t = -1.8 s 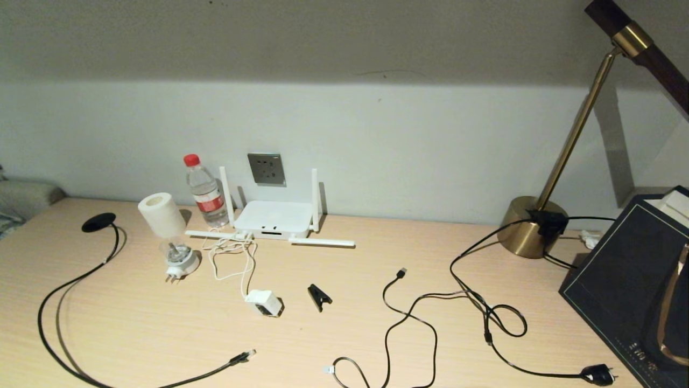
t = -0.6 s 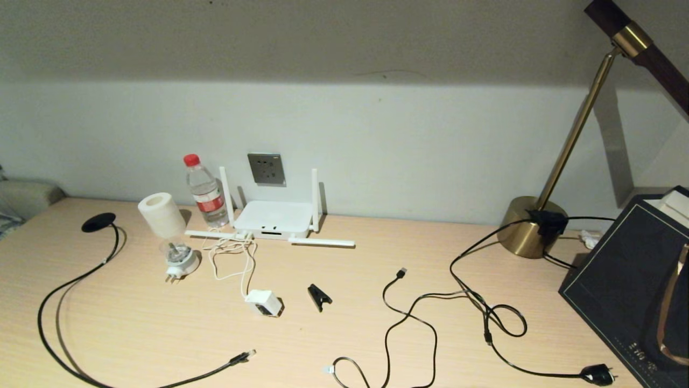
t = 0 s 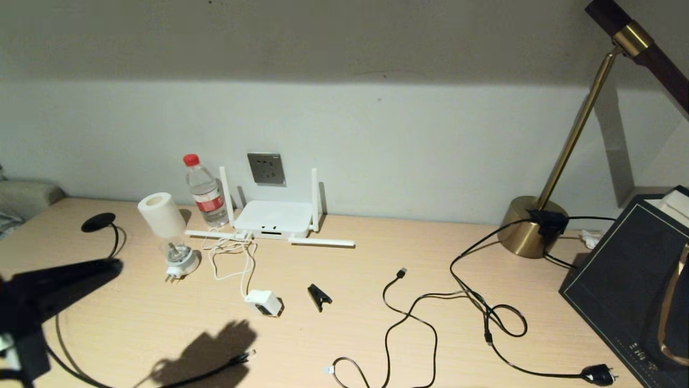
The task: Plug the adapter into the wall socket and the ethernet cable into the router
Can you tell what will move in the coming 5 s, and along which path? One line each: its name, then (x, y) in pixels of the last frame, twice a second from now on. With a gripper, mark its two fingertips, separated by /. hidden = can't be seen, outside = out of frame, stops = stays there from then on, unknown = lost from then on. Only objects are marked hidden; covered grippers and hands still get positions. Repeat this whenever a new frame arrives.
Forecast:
white power adapter: (265, 303) (265, 303) (265, 303) (265, 303) (265, 303) (265, 303) (265, 303) (265, 303) (264, 301) (262, 299) (241, 294)
robot's left gripper: (106, 253)/(107, 254) (219, 273)/(219, 275) (251, 275)/(247, 300) (253, 262)/(234, 303) (272, 267)/(250, 311) (277, 275)/(254, 319) (271, 277)/(249, 322) (272, 278)/(250, 323) (272, 287)/(260, 313) (268, 297)/(263, 309) (256, 287)/(251, 302)

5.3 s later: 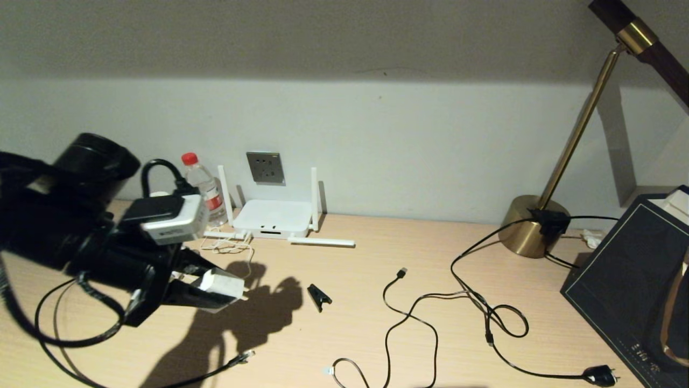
white power adapter: (221, 289) (145, 341) (175, 293) (210, 234) (233, 189) (240, 184) (244, 183) (246, 182) stops
robot's left gripper: (224, 275)/(223, 293) (151, 306)/(158, 328) (145, 271)/(158, 279) (204, 225)/(217, 224) (222, 176)/(234, 175) (234, 181)/(245, 182) (235, 179)/(247, 180) (236, 179)/(247, 179) (239, 181)/(250, 181) (241, 179)/(252, 179) (242, 174)/(253, 175)

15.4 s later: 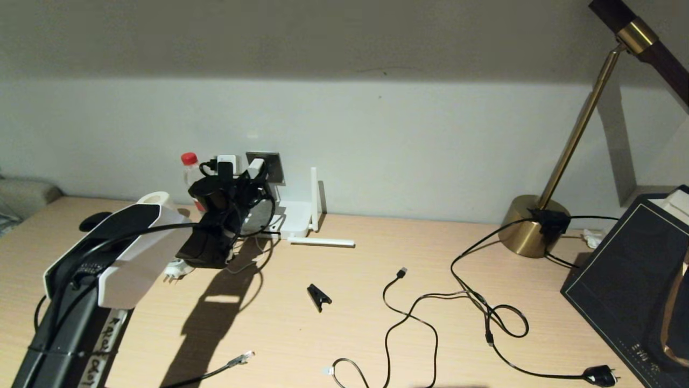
robot's left gripper: (249, 165)/(260, 165) (250, 164)/(260, 165) (251, 163)/(261, 163) (251, 162)/(261, 162) (251, 163)/(261, 164) (251, 164)/(261, 165) (240, 161)/(267, 161) (229, 158)/(265, 159) (215, 144)/(261, 155) (219, 260)/(247, 318) (202, 332)/outside

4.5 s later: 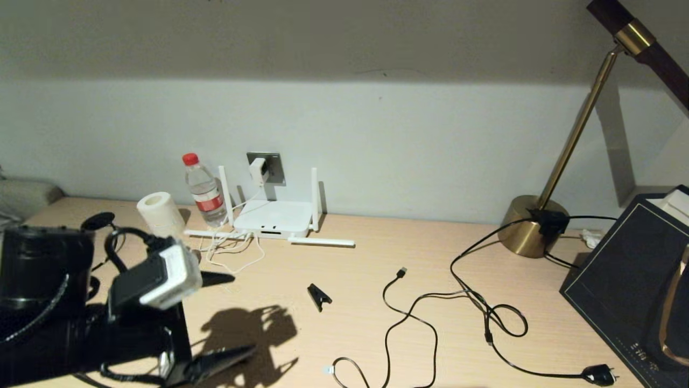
black ethernet cable: (110, 329) (110, 329) (110, 329) (110, 329) (110, 329) (110, 329) (113, 327) (134, 312) (164, 289) (191, 268) (214, 249)
robot's left gripper: (218, 269)/(244, 330) (203, 332)/outside (226, 323)/outside (225, 332)/outside (225, 337)/outside (225, 347)/outside (219, 367)/(218, 370) (235, 341)/(234, 343) (261, 279)/(261, 282) (283, 241)/(283, 244) (318, 193)/(318, 196)

